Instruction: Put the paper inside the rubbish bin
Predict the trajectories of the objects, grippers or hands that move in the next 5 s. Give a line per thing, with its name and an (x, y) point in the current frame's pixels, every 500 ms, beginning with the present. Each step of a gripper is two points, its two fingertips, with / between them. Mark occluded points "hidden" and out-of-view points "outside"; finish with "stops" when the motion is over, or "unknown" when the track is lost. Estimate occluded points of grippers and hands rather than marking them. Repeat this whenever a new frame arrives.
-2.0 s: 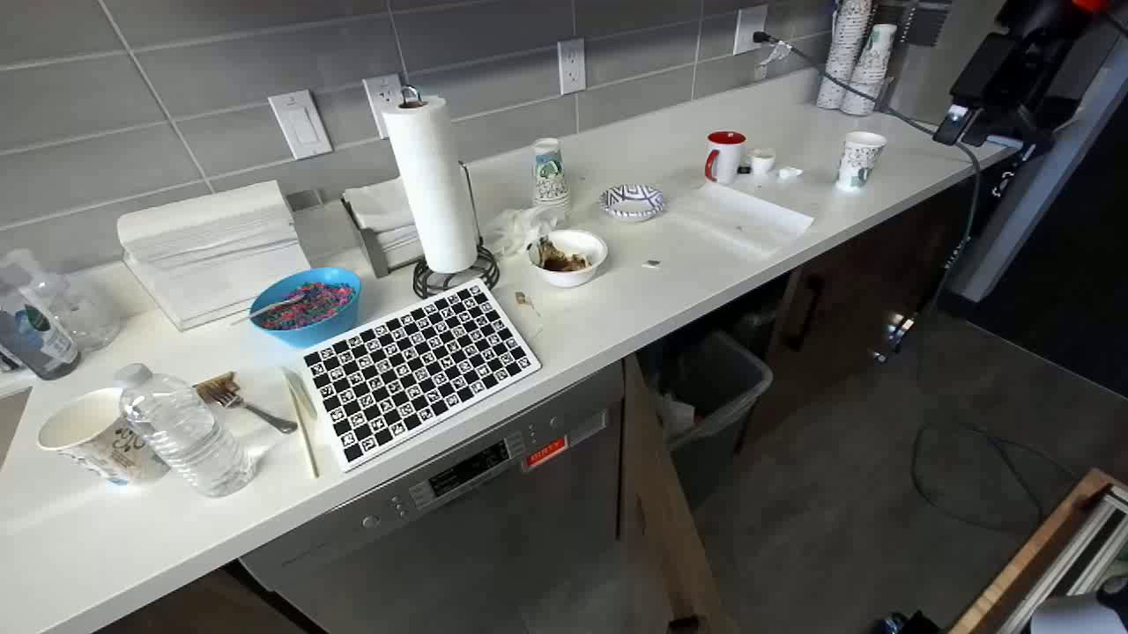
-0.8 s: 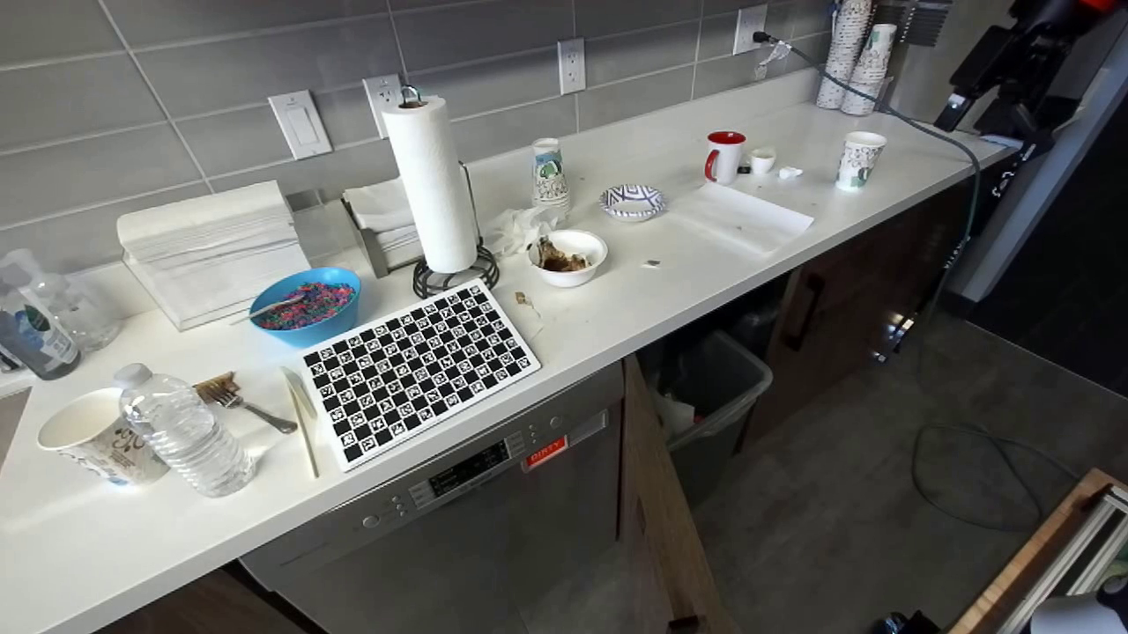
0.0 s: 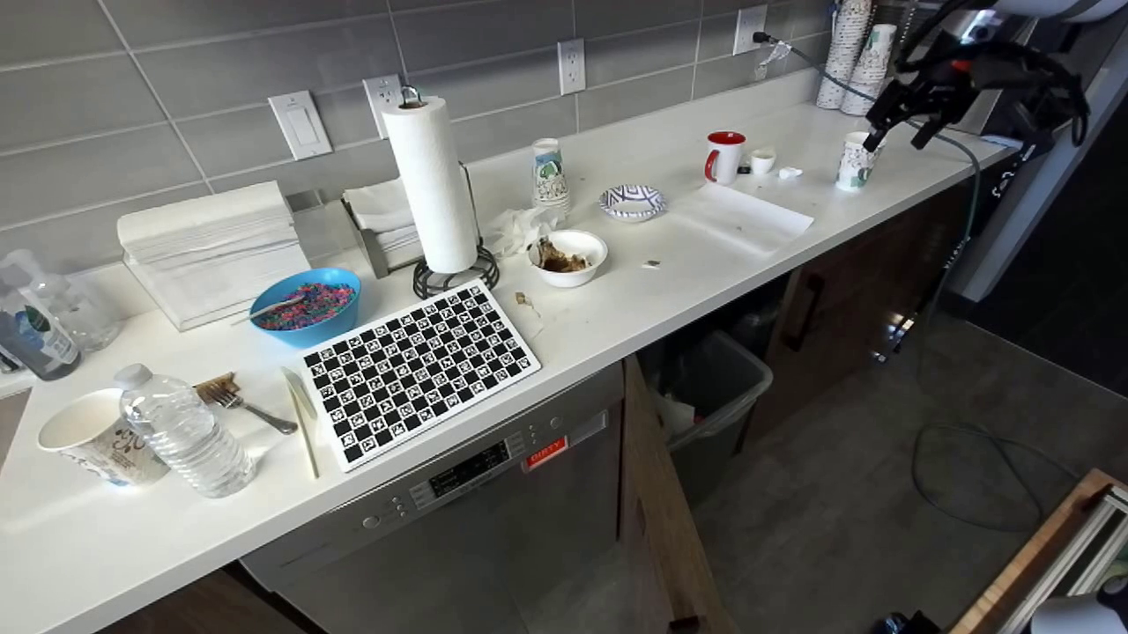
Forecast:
white sheet of paper: (742, 217) (742, 217) (742, 217) (742, 217) (742, 217) (742, 217) (742, 217) (742, 217) (742, 216) (750, 213) (766, 208)
gripper: (912, 147)/(869, 151) (880, 163)/(839, 167) (878, 163)/(836, 167) (864, 165)/(819, 165) (844, 175)/(800, 172) (823, 194)/(781, 191) (820, 212)/(778, 209) (814, 224)/(781, 221) (800, 225)/(792, 224) (800, 206)/(799, 206) (822, 174)/(821, 174)

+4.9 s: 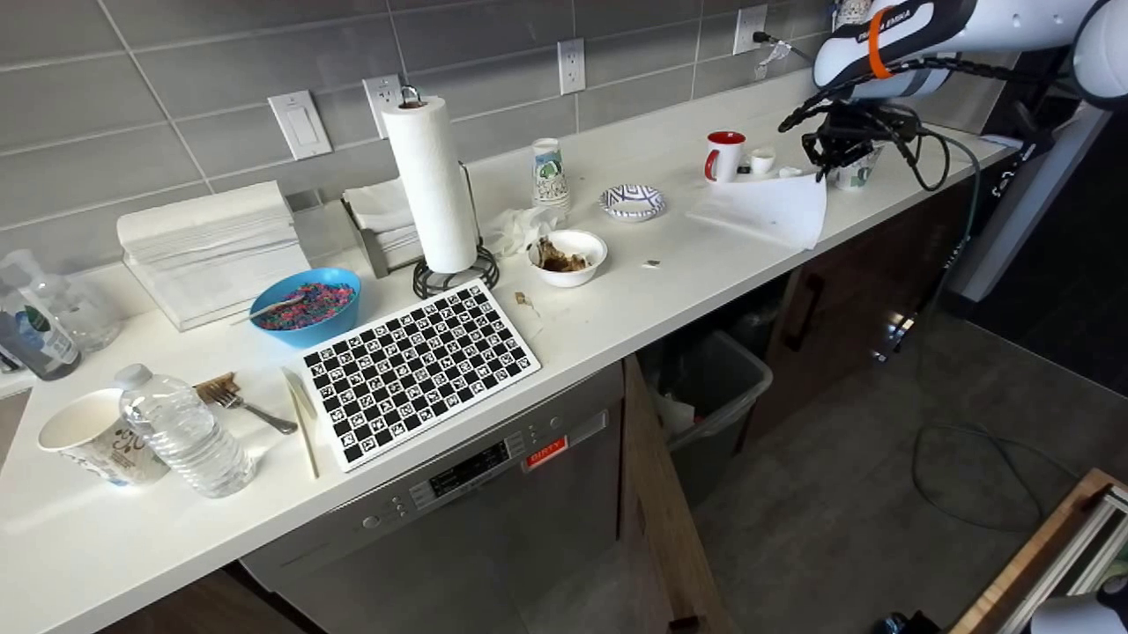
white sheet of paper: (767, 208) (765, 208) (747, 211) (736, 216) (731, 222) (730, 224) (741, 219) (768, 213) (759, 219) stops
gripper: (818, 181)/(818, 181) (802, 173)/(802, 173) (753, 190)/(753, 190) (720, 209)/(719, 209) (700, 234)/(700, 234) (700, 239)/(690, 236) (705, 232)/(675, 223) (702, 217)/(667, 200) (711, 190)/(677, 172) (740, 179)/(705, 167) (776, 184)/(738, 184)

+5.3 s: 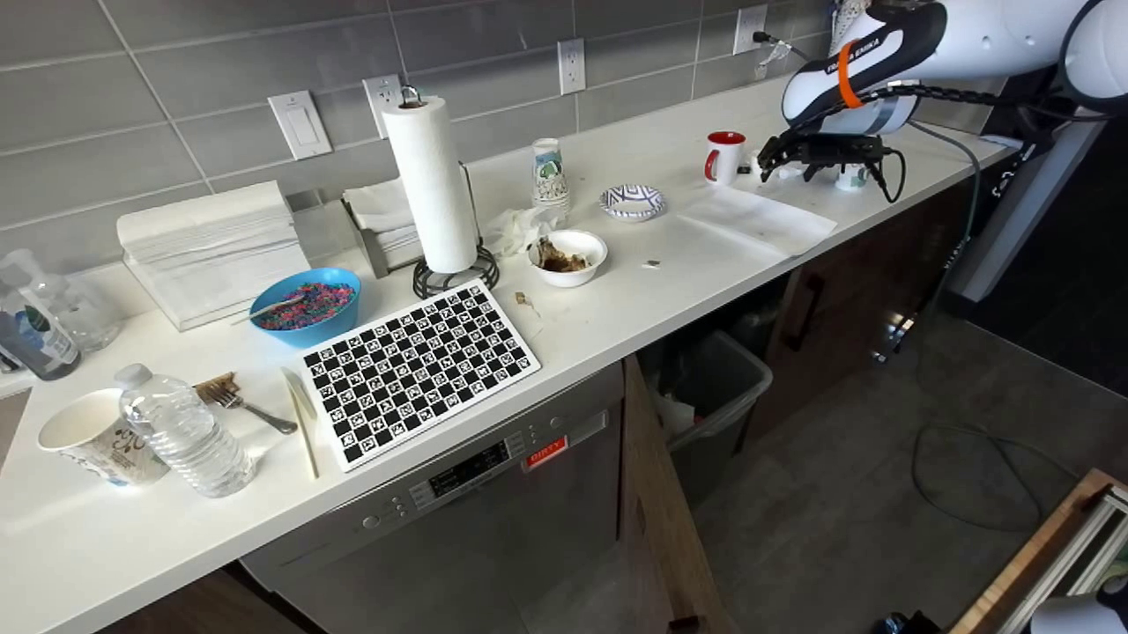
white sheet of paper: (758, 222) (758, 222) (758, 222) (758, 222) (756, 221) (754, 221) (754, 220) (763, 219) (772, 217) (791, 234) (817, 269)
gripper: (802, 179)/(763, 181) (823, 192)/(782, 191) (812, 206)/(771, 205) (792, 215)/(753, 215) (777, 224)/(739, 225) (765, 223)/(745, 224) (759, 222)/(758, 222) (762, 212)/(762, 212) (777, 206)/(776, 206) (795, 215)/(794, 215) (838, 270)/(837, 269)

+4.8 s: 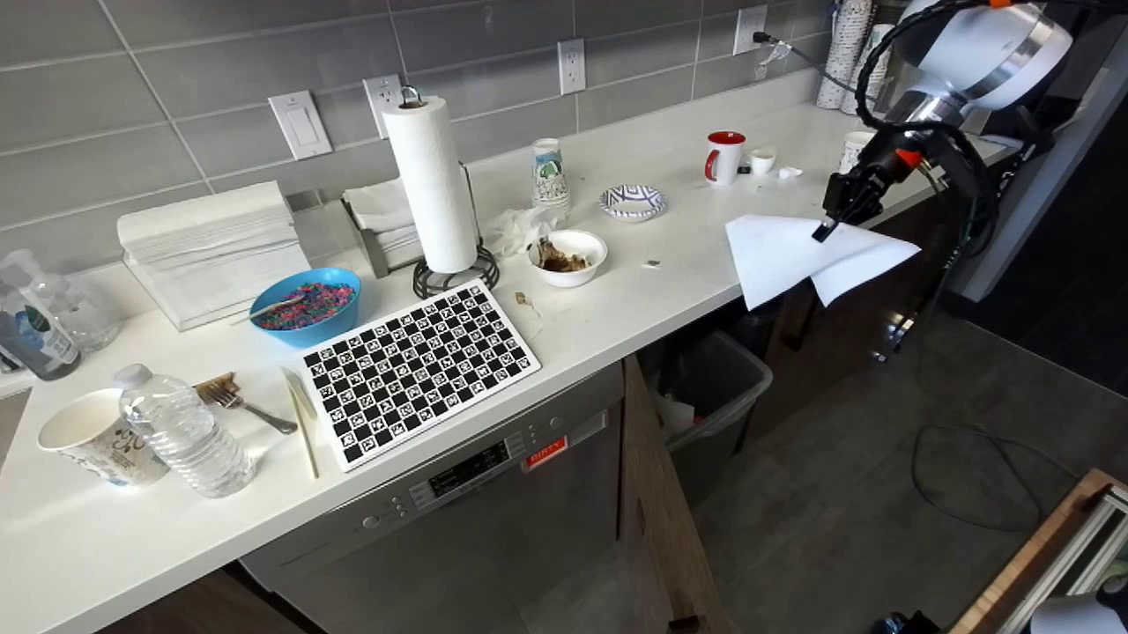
white sheet of paper: (809, 257) (828, 288) (845, 329) (840, 383) (816, 411) (786, 391) (760, 378) (736, 372) (719, 364) (712, 356) (705, 365)
gripper: (819, 244)/(819, 244) (853, 292)/(853, 291) (851, 306)/(851, 306) (860, 372)/(860, 371) (822, 393)/(822, 393) (793, 378)/(793, 378) (765, 369)/(765, 369) (746, 366)/(746, 366) (731, 357)/(730, 356) (723, 344)/(723, 344) (722, 346)/(717, 330)

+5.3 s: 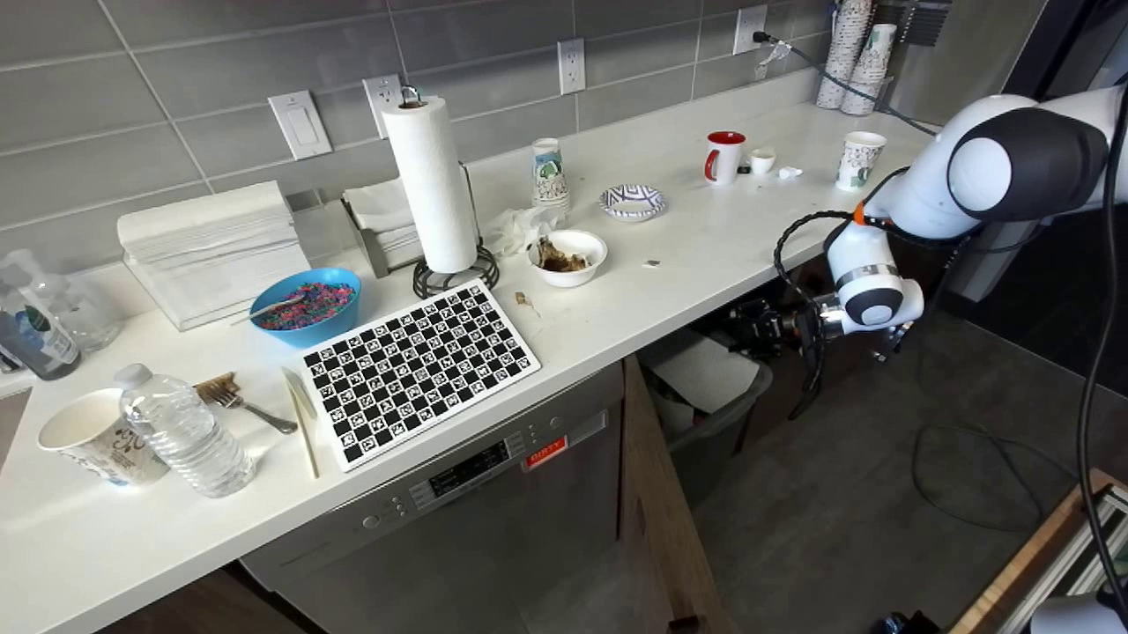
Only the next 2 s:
gripper: (726, 351)/(718, 325) (748, 374)/(727, 342) (792, 375)/(758, 353) (826, 337)/(791, 331) (817, 295)/(790, 297)

